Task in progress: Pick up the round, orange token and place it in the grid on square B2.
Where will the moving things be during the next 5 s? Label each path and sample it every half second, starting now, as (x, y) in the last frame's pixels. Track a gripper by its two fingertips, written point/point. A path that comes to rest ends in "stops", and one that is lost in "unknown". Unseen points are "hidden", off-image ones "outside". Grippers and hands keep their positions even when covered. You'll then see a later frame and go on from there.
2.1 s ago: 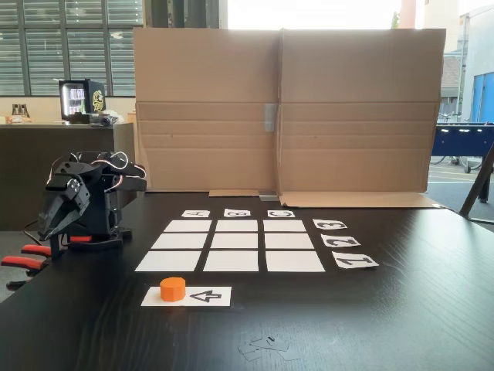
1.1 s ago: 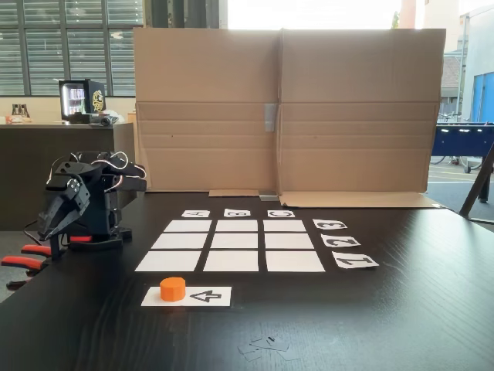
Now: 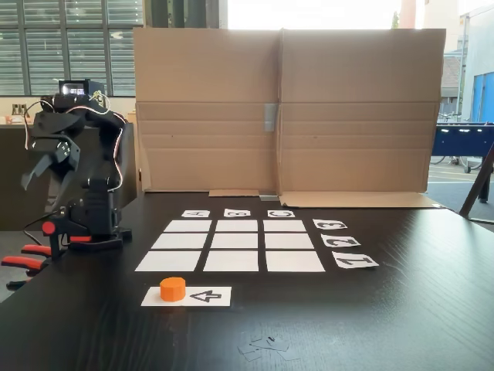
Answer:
round orange token: (173, 289) (173, 289) (173, 289) (173, 289) (173, 289) (173, 289) (173, 289) (173, 289) (173, 289) (172, 289) (180, 254)
black robot gripper: (51, 211)/(24, 186) (86, 223)/(82, 212) (105, 232)/(109, 239) (135, 242)/(159, 242) (143, 255)/(173, 245) (150, 262)/(185, 245) (158, 269)/(198, 245) (162, 277)/(205, 252) (167, 280)/(211, 267) (168, 281)/(181, 291) (172, 247)/(190, 253)

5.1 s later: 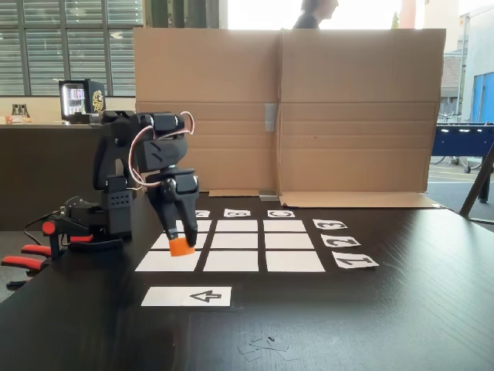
round orange token: (181, 247) (203, 187) (223, 181) (226, 202) (228, 220) (233, 227) (234, 230) (233, 233) stops
black robot gripper: (173, 240)/(191, 246) (194, 192)/(215, 182) (214, 185)/(233, 177) (218, 203)/(238, 199) (219, 220)/(239, 220) (224, 227)/(243, 227) (225, 230)/(245, 230) (217, 226)/(246, 206) (208, 221)/(248, 174) (171, 216)/(207, 164) (94, 214)/(104, 187)

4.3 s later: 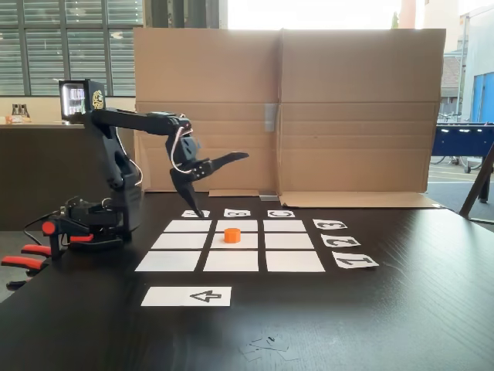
black robot gripper: (202, 217)/(249, 155) (125, 215)/(145, 178) (47, 213)/(42, 201) (38, 231)/(34, 225) stops

